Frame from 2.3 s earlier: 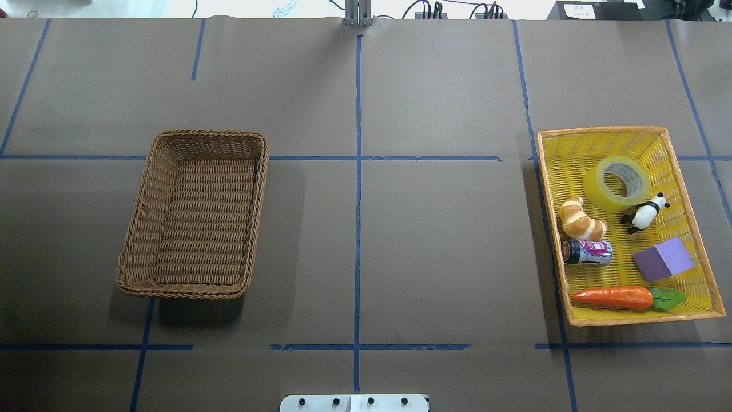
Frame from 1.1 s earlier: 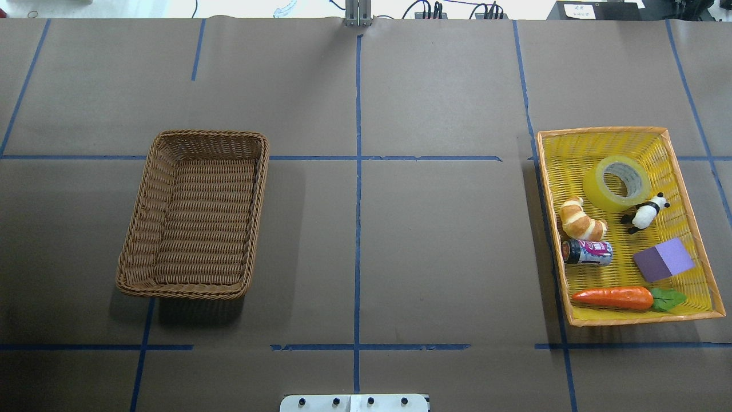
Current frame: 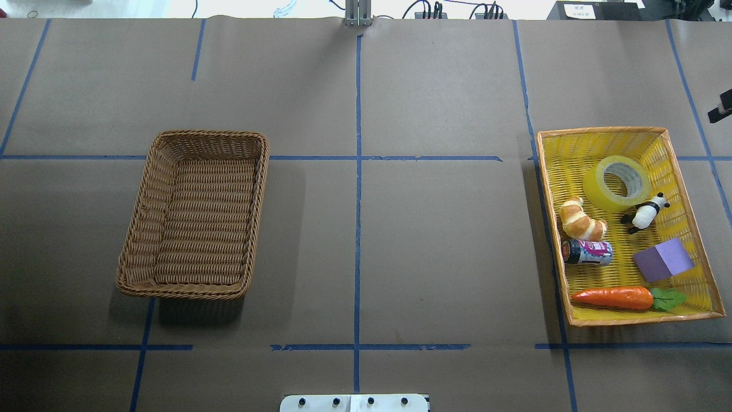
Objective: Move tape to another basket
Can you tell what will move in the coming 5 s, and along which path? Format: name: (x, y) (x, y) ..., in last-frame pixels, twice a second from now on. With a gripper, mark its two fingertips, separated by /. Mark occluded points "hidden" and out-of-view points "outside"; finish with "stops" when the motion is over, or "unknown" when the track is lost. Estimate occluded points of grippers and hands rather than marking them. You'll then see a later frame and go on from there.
yellow tape roll: (618, 183) (618, 183) (618, 183) (618, 183) (618, 183) (611, 183) (608, 171) (611, 153) (595, 128) (554, 114) (495, 121)
robot's left gripper: outside outside outside outside outside outside outside outside outside outside (66, 117)/(104, 103)
robot's right gripper: (711, 118)/outside (660, 126)/(701, 126) (618, 152)/(657, 147) (613, 166)/(652, 160) (613, 175)/(651, 169) (610, 173)/(638, 169) (620, 170)/(629, 169) (630, 151)/(638, 150) (613, 131)/(621, 132) (572, 115)/(579, 118) (509, 133)/(516, 138)

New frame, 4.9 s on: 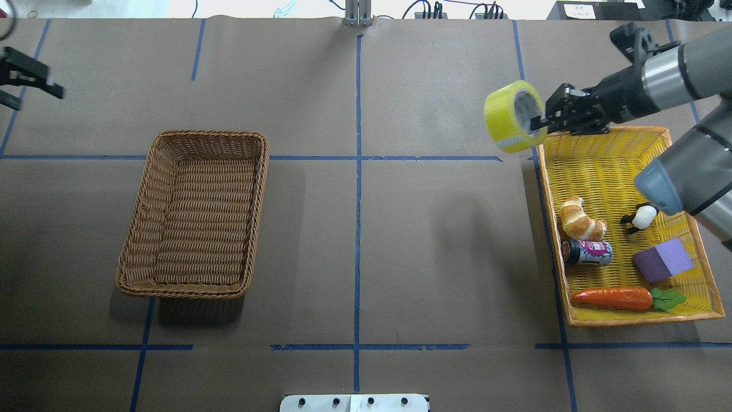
yellow tape roll: (516, 117) (470, 128) (447, 132) (415, 166) (379, 212) (358, 245) (349, 257) (343, 259) (339, 258) (326, 250) (301, 231)
robot's left gripper: (25, 107)/(64, 96) (133, 141)/(168, 119) (186, 158)/(210, 121) (240, 183)/(248, 134) (291, 211)/(294, 156) (320, 232)/(325, 176) (335, 246)/(340, 190) (340, 248)/(345, 192) (347, 239)/(350, 206) (348, 231)/(350, 217) (338, 220)/(339, 206)
robot's right gripper: (528, 127)/(535, 131) (481, 143)/(486, 149) (462, 147)/(466, 154) (413, 183)/(416, 191) (385, 232)/(388, 240) (370, 263)/(374, 270) (361, 274)/(364, 281) (357, 275)/(361, 282) (357, 274)/(361, 281) (359, 263)/(370, 287) (367, 255)/(379, 285)

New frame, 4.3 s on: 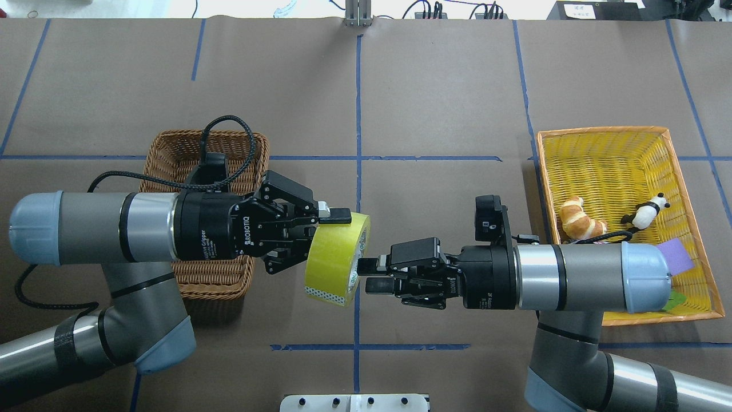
yellow tape roll: (336, 257) (312, 239) (287, 220) (254, 203) (225, 187) (200, 188) (174, 190) (173, 196) (200, 213) stops
robot's left gripper: (349, 231)/(350, 217) (347, 230)/(348, 216) (308, 199)/(309, 185) (270, 183)/(273, 172) (242, 173)/(248, 165) (217, 177)/(224, 173) (193, 184)/(201, 183) (193, 193)/(201, 194) (181, 196)/(206, 196) (141, 191)/(179, 189) (34, 162)/(72, 164)
robot's right gripper: (357, 269)/(364, 284) (364, 258)/(376, 288) (382, 238)/(394, 268) (427, 184)/(449, 208) (465, 156)/(499, 169) (528, 134)/(572, 139) (602, 120)/(651, 109) (662, 117)/(712, 97) (680, 121)/(729, 101) (704, 132)/outside outside

